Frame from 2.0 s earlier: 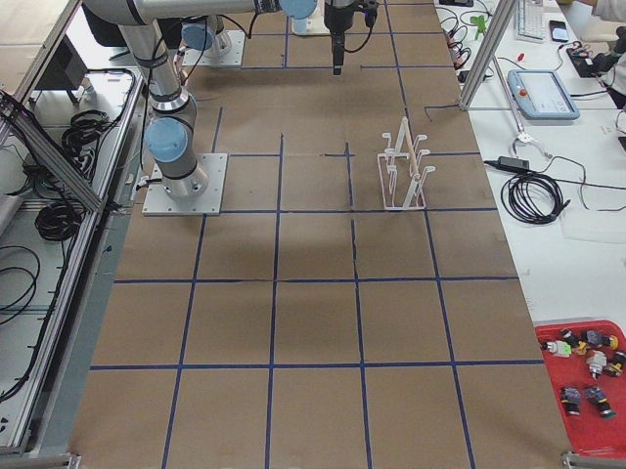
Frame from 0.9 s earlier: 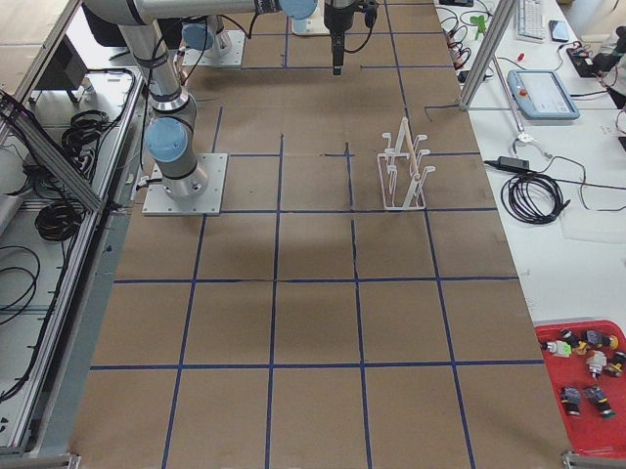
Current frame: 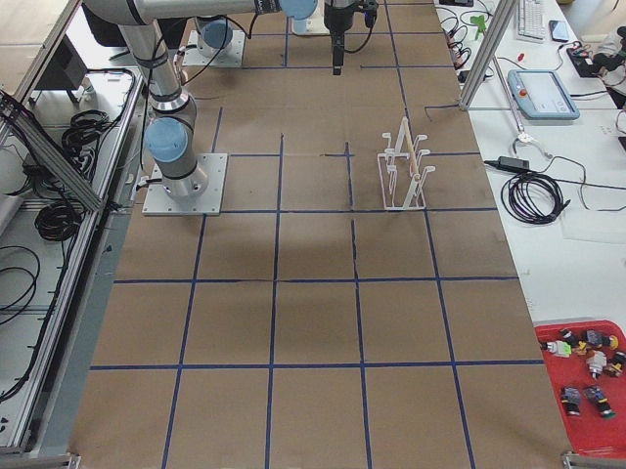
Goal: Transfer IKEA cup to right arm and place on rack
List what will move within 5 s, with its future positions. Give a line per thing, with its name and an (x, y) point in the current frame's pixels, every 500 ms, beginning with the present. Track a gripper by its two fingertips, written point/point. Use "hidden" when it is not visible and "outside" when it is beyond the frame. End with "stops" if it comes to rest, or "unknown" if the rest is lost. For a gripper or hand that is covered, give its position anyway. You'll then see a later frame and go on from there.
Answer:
robot's left gripper: outside outside outside outside/(339, 8) (334, 12)/(335, 22) (331, 15)/(332, 26) (330, 19)/(331, 27) (331, 19)/(331, 20) outside/(336, 0) outside outside
robot's right gripper: (336, 56)/(337, 75) (336, 56)/(337, 74) (336, 56)/(337, 74) (336, 56)/(336, 75) (336, 57)/(336, 75) (336, 57)/(336, 75) (336, 57)/(336, 76) (336, 57)/(336, 75) (340, 55)/(341, 74) (369, 37)/(371, 62) (385, 17)/(377, 46)

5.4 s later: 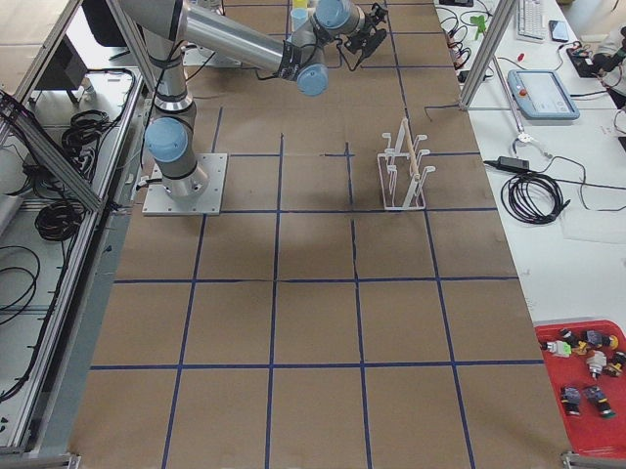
white cup: hidden hidden (375, 16) (375, 18) (375, 22) (374, 26) stops
robot's left gripper: outside (376, 5)/(376, 6) (370, 16)/(370, 16) (370, 27)/(370, 27) (370, 28)/(369, 28) (368, 30)/(368, 30) stops
robot's right gripper: (383, 23)/(365, 46) (386, 20)/(368, 42) (381, 21)/(361, 40) (378, 17)/(362, 39) (376, 21)/(364, 44) (378, 36)/(365, 57) (386, 34)/(372, 54) (386, 28)/(372, 48) stops

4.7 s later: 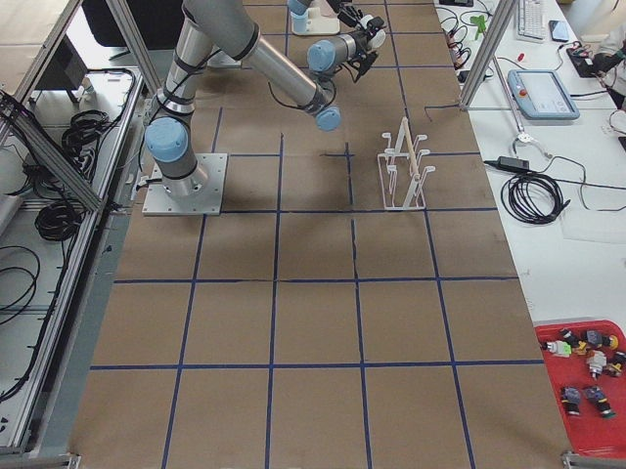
white cup: (373, 30) (372, 29) (372, 28) (372, 28) (375, 29) (396, 41) (416, 57) (429, 81) (431, 96) (433, 110) (431, 120)
robot's left gripper: (367, 34)/(366, 34) (367, 34)/(366, 34) (367, 33)/(366, 33) (370, 29)/(363, 29) (376, 14)/(363, 16) outside outside outside/(387, 5) outside outside outside
robot's right gripper: (384, 27)/(370, 47) (384, 27)/(372, 44) (383, 26)/(373, 41) (382, 26)/(372, 41) (386, 26)/(376, 42) (405, 29)/(402, 49) (420, 45)/(424, 66) (433, 69)/(441, 86) (436, 93)/(444, 108) (437, 102)/(445, 118) (435, 109)/(443, 125)

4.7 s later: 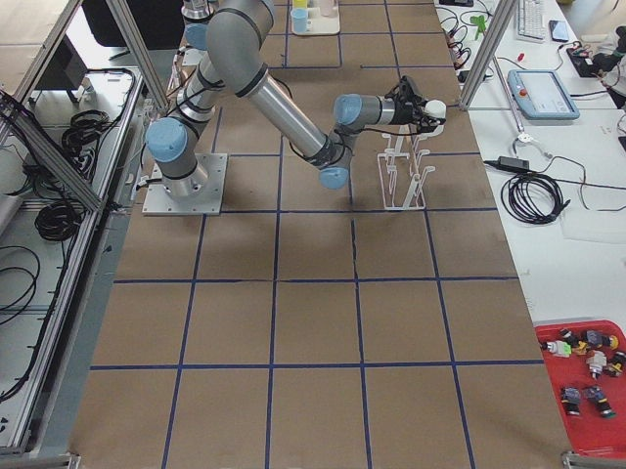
white cup: (433, 116) (429, 122) (425, 136) (423, 147) stops
robot's left gripper: outside outside outside outside outside/(305, 8) (300, 11)/(301, 21) (297, 17)/(298, 26) (297, 19)/(298, 27) (298, 23)/(298, 23) (298, 17)/(298, 17) outside
robot's right gripper: (437, 105)/(445, 120) (432, 112)/(440, 127) (429, 113)/(437, 130) (427, 109)/(438, 130) (429, 97)/(440, 119) (424, 66)/(433, 93) (419, 49)/(419, 79) (418, 42)/(414, 71) (410, 31)/(401, 57) (408, 28)/(398, 54) (407, 28)/(397, 53)

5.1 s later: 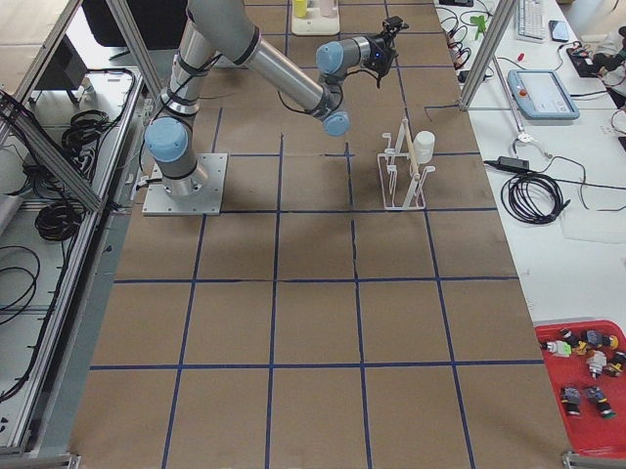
light blue cup: hidden hidden hidden hidden (402, 1) (401, 10) (399, 18) (398, 26) stops
robot's left gripper: outside outside outside outside outside (390, 13)/(390, 14) (389, 21)/(389, 21) (388, 30)/(387, 30) stops
robot's right gripper: (407, 28)/(397, 53) (407, 27)/(397, 52) (405, 25)/(396, 51) (405, 23)/(396, 49) (403, 15)/(397, 42) (402, 16)/(396, 42) (404, 24)/(393, 48) (404, 25)/(392, 47) (404, 28)/(391, 50) (409, 22)/(395, 44) (410, 20)/(396, 41)

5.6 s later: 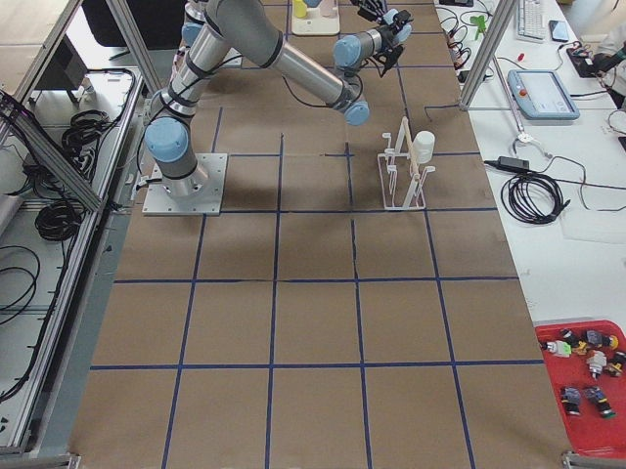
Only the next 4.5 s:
light blue cup: (397, 25) (397, 25) (397, 25) (397, 24) (407, 31) (425, 45) (442, 59) (446, 84) (445, 114) (444, 144)
robot's left gripper: (388, 27)/(387, 27) (388, 26)/(387, 27) (392, 23)/(388, 26) (393, 14)/(382, 20) outside outside outside outside outside outside
robot's right gripper: (410, 21)/(397, 41) (410, 21)/(400, 38) (410, 21)/(401, 36) (410, 21)/(401, 35) (413, 21)/(404, 36) (433, 32)/(426, 49) (450, 44)/(452, 65) (465, 74)/(474, 92) (465, 113)/(477, 128) (451, 134)/(461, 149)

